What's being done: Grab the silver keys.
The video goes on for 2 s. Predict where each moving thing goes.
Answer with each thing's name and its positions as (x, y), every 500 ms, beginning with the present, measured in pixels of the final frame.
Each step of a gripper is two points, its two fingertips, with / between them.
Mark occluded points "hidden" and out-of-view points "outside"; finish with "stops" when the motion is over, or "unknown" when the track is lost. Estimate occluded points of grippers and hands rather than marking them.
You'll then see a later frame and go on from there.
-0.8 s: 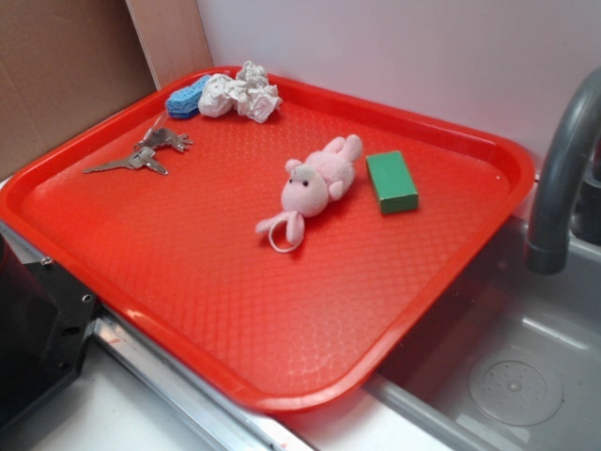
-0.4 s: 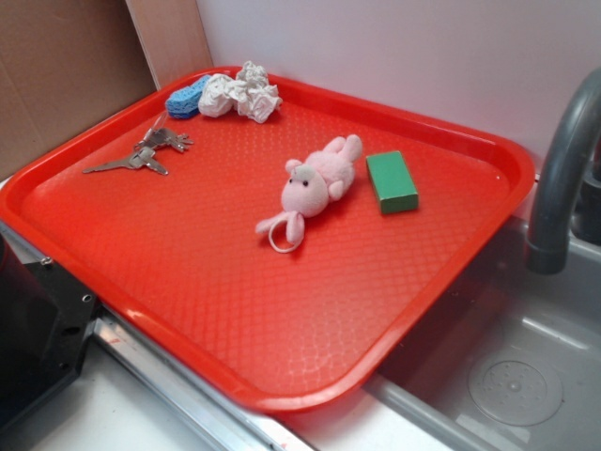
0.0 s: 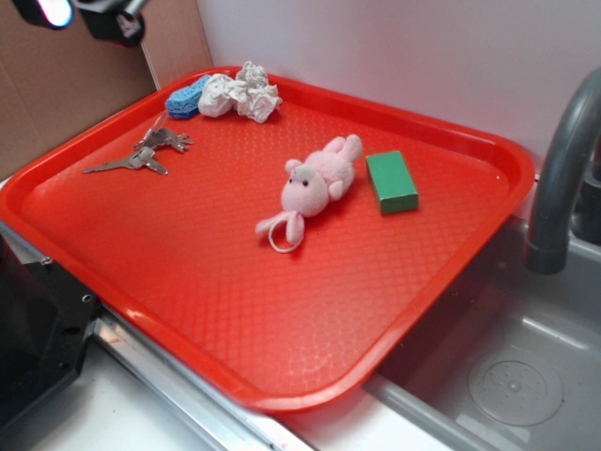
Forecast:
robot's right gripper: (68, 27)/(126, 40) (104, 123)/(157, 137) (144, 141)/(180, 150) (153, 147)/(169, 151) (141, 155)/(156, 159)

